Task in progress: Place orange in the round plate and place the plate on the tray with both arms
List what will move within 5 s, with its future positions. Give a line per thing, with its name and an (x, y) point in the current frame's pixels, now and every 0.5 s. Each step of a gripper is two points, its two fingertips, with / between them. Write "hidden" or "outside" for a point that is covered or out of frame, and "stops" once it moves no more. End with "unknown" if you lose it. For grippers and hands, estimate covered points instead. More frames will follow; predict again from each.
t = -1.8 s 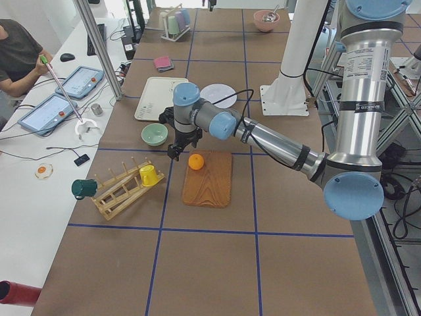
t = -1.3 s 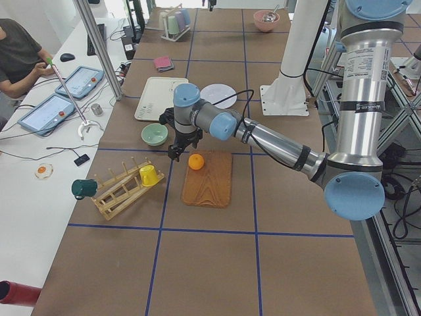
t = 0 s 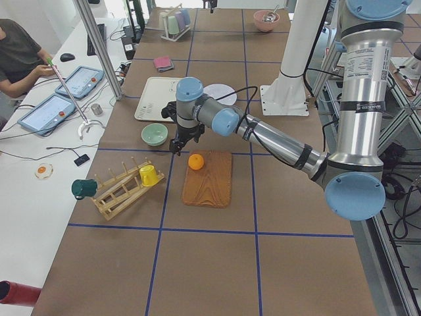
orange: (196, 161) (196, 161) (196, 161) (196, 161) (196, 161) (196, 161) (196, 161) (196, 162) (195, 162) (196, 158) (196, 147)
robot's left gripper: (178, 154)/(195, 143) (180, 154)/(196, 142) (181, 157)/(197, 145) (183, 158)/(199, 145) (182, 152)/(195, 139) (183, 158)/(195, 146) (186, 161)/(198, 149) (188, 165)/(200, 153) stops
robot's right gripper: (211, 14)/(204, 10) (213, 16)/(205, 12) (209, 16)/(202, 12) (205, 21)/(199, 19) (200, 22)/(194, 20) (196, 28)/(191, 24) (195, 31)/(190, 27) (195, 32)/(190, 28) stops

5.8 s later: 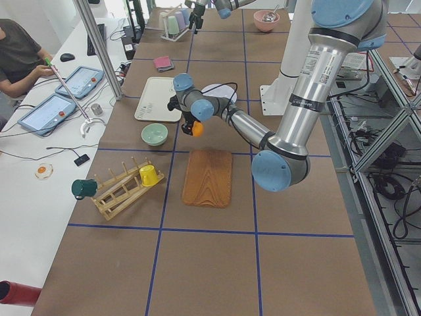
orange: (197, 129) (205, 99) (213, 93) (218, 92) (219, 94) stops
robot's left gripper: (192, 134)/(199, 125) (202, 104)/(206, 94) (210, 96)/(214, 88) (217, 98)/(220, 90) (217, 100)/(221, 92) (216, 101)/(220, 93) (215, 99)/(220, 90) (210, 103)/(215, 92) (193, 113)/(201, 102) (179, 129)/(190, 117) (178, 136)/(189, 123)
robot's right gripper: (195, 35)/(190, 30) (195, 36)/(190, 31) (196, 37)/(191, 33) (196, 38)/(191, 33) (196, 38)/(191, 33) (196, 38)/(191, 33) (196, 38)/(191, 34) (200, 45)/(196, 42) (209, 64)/(207, 62) (223, 74)/(222, 76) (225, 77)/(226, 82)

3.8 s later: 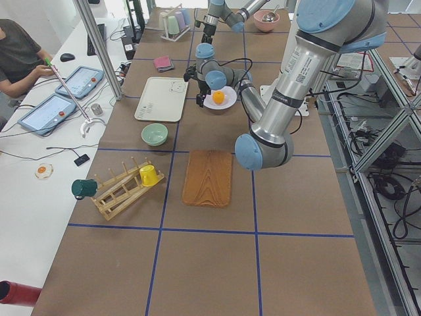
orange: (218, 97) (218, 97) (218, 97) (218, 97) (218, 97) (218, 96) (218, 96) hidden hidden hidden (158, 91)
white round plate: (218, 96) (218, 96) (218, 96) (218, 96) (218, 95) (218, 95) (217, 94) (205, 90) (194, 86) (180, 85) (164, 89)
robot's left gripper: (201, 107)/(208, 96) (183, 123)/(193, 111) (178, 134)/(189, 122) (179, 137)/(189, 124) (179, 136)/(189, 124) (179, 136)/(190, 123) (179, 136)/(190, 123) (179, 136)/(190, 123) (179, 136)/(190, 123) (182, 136)/(193, 123) (185, 138)/(196, 125)
robot's right gripper: (205, 55)/(202, 52) (218, 73)/(216, 72) (226, 74)/(227, 79) (224, 79)/(226, 85) (220, 80)/(224, 86) (219, 83)/(221, 87) (219, 85)/(220, 86) (218, 83)/(218, 84) (207, 76)/(208, 77) (185, 78)/(185, 79) (172, 81)/(173, 81)

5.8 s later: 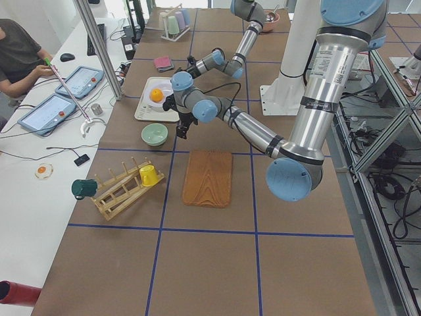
robot's left gripper: (185, 138)/(195, 125) (185, 138)/(195, 125) (180, 139)/(191, 127) (165, 152)/(181, 141) (164, 160)/(180, 149) (166, 167)/(181, 154) (162, 171)/(178, 159) (159, 188)/(177, 175) (160, 193)/(178, 180) (163, 187)/(178, 171) (168, 191)/(181, 174)
robot's right gripper: (171, 83)/(174, 86) (179, 74)/(184, 81) (187, 74)/(191, 78) (187, 69)/(185, 66) (187, 42)/(182, 38) (194, 29)/(188, 23) (197, 18)/(190, 13) (201, 14)/(193, 9) (203, 13)/(195, 9) (203, 11)/(196, 8) (206, 11)/(199, 7)

